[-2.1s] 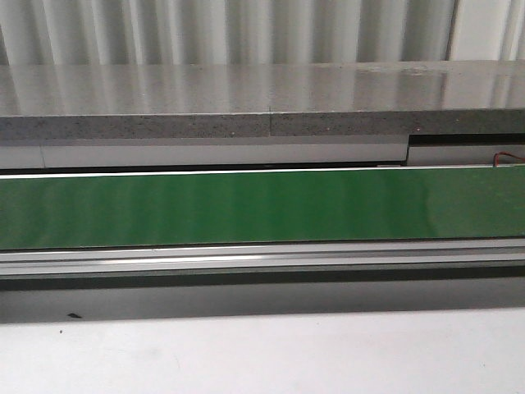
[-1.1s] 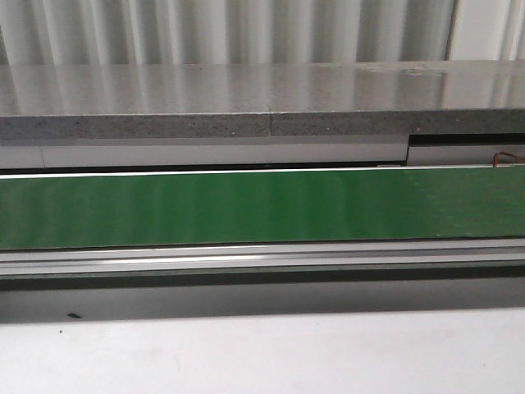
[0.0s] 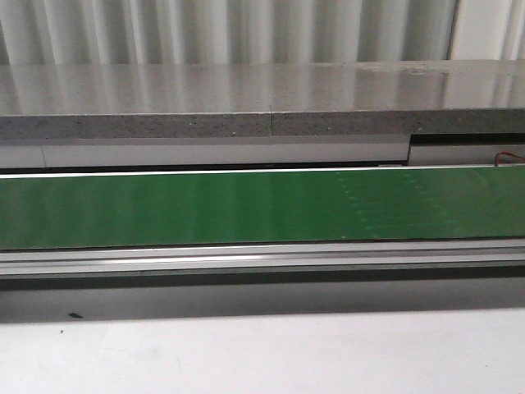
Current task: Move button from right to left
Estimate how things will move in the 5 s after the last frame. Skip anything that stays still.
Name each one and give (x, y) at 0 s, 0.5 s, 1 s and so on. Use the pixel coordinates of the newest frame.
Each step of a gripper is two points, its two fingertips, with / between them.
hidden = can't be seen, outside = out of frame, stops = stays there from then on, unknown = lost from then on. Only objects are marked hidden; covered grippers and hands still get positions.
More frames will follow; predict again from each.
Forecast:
yellow push button with blue base: hidden hidden hidden hidden hidden hidden hidden (523, 171) (514, 177) (489, 182) (453, 183)

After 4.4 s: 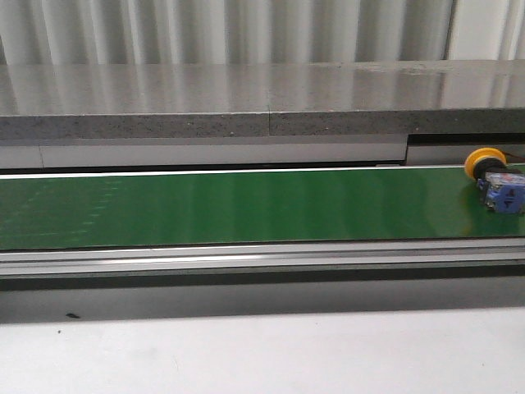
yellow push button with blue base: (495, 181) (461, 182) (423, 184) (385, 185) (346, 185) (308, 186) (270, 188) (232, 189) (193, 190) (156, 187) (150, 169)
robot's left gripper: outside outside outside outside outside outside outside (100, 162)/(158, 148) (164, 194)/(220, 186) (152, 224)/(189, 223) (124, 188)/(155, 187)

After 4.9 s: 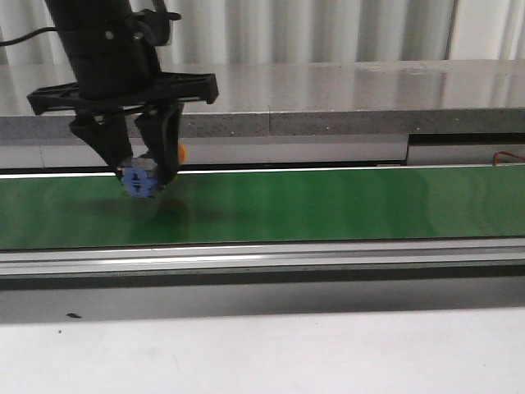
robot's left gripper: (142, 199)/(173, 199) outside outside outside outside outside outside outside outside outside outside

